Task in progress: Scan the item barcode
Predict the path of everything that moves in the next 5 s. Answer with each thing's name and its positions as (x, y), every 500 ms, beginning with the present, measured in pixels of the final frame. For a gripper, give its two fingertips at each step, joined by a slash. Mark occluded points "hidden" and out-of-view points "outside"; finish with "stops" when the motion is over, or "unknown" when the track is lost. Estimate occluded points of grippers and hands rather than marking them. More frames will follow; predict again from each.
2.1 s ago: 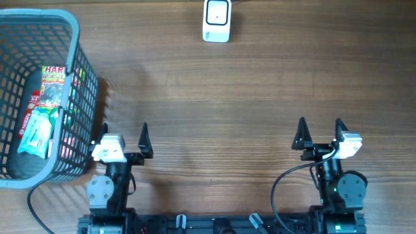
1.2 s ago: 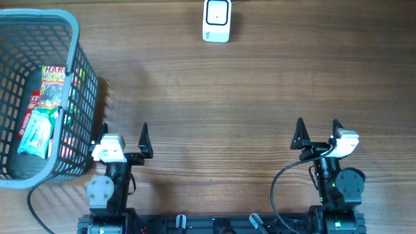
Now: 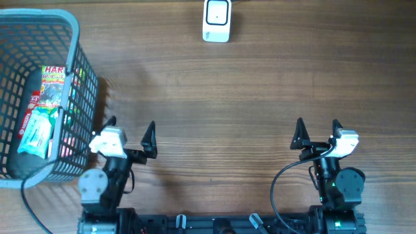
robot's left gripper: (119, 117)/(153, 121) (121, 83)/(155, 86) (16, 79)/(42, 45) (39, 120)/(48, 84) (63, 145)/(63, 114) (62, 141)/(60, 109) (52, 131)/(50, 97) (68, 128)/(71, 98) (71, 133)/(75, 109) (61, 130)/(65, 112) (64, 69)/(69, 43)

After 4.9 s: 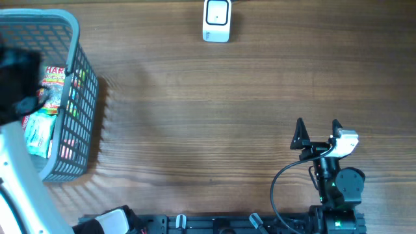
small jar with green lid: hidden (220, 86) (228, 93) (238, 102) (244, 107) stops
robot's left gripper: (31, 86)/(32, 58) (191, 79)/(209, 64) (242, 117)/(257, 104) (234, 106)/(262, 89) (71, 72)/(95, 33) (31, 87)/(48, 55) (28, 81)/(61, 63) (54, 88)/(85, 79) (62, 90)/(62, 90) outside/(22, 57) (45, 106)/(75, 97)

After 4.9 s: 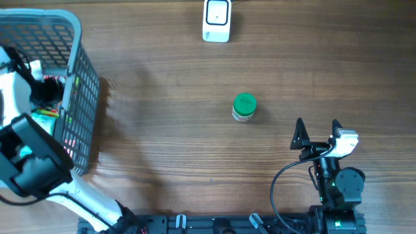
Haribo candy bag: (56, 98) (56, 98) (55, 100) (55, 100) (54, 98) (43, 59) (201, 88) (215, 109) stops
robot's left gripper: (41, 106)/(71, 94) (62, 98)/(62, 98) (7, 76)/(44, 65) (50, 107)/(81, 105) (62, 102)/(62, 102) (7, 52)/(7, 52) (204, 90)/(204, 90) (188, 98)/(219, 97) (24, 68)/(63, 41) (42, 146)/(48, 112) (64, 163)/(68, 133)

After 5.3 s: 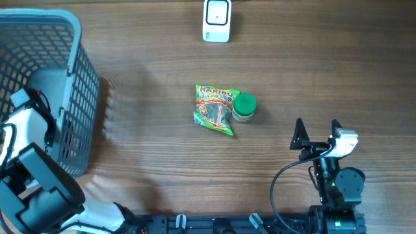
small pink and white packet: (63, 147) hidden (159, 74) (181, 104) stops
teal wipes pack: hidden (37, 140) (37, 140) (37, 140) (37, 140) (37, 140) hidden hidden (242, 39) (260, 72) (272, 110)
robot's left gripper: (68, 156)/(71, 140) outside (154, 75)/(170, 65) (160, 93)/(182, 97) (18, 93)/(37, 52) (55, 145)/(35, 119) (53, 156)/(38, 135) outside (194, 21)/(194, 21) (280, 93)/(280, 93) (268, 106)/(268, 106)

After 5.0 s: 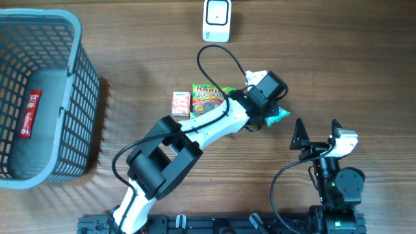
red Nescafe stick sachet: (30, 114) (30, 114) hidden hidden hidden (31, 114) hidden (67, 96) (70, 92) (71, 92) (69, 96)
robot's left gripper: (268, 106)/(268, 106) (271, 104)/(276, 104) (256, 47)/(288, 48) (5, 102)/(23, 59) (11, 114)/(27, 89) (29, 111)/(29, 111) (47, 108)/(47, 108) (60, 93)/(79, 82) (56, 88)/(86, 92) (79, 94)/(79, 94) (78, 45)/(80, 45)

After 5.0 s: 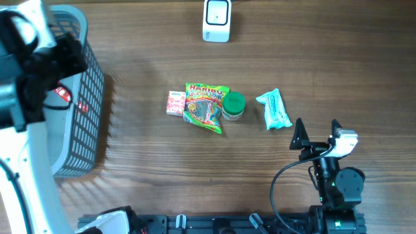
red Nescafe stick sachet: (69, 96) (69, 96) (68, 94) (66, 94) (32, 85) (156, 94) (157, 100) (158, 106) (159, 111) stops
robot's left gripper: (78, 45)/(80, 45) (44, 95)/(63, 66) (59, 118)/(78, 95) (75, 99)/(75, 99) (13, 63)/(13, 63) (158, 89)/(158, 89) (145, 118)/(170, 111) outside outside/(37, 64) outside outside
robot's right gripper: (299, 120)/(331, 120) (299, 120)/(331, 120) (299, 120)/(331, 120) (299, 120)/(331, 120) (299, 120)/(331, 120) (299, 120)/(331, 120) (299, 120)/(331, 120) (299, 120)/(331, 120) (299, 120)/(331, 120) (299, 120)/(331, 120) (298, 118)/(322, 123)

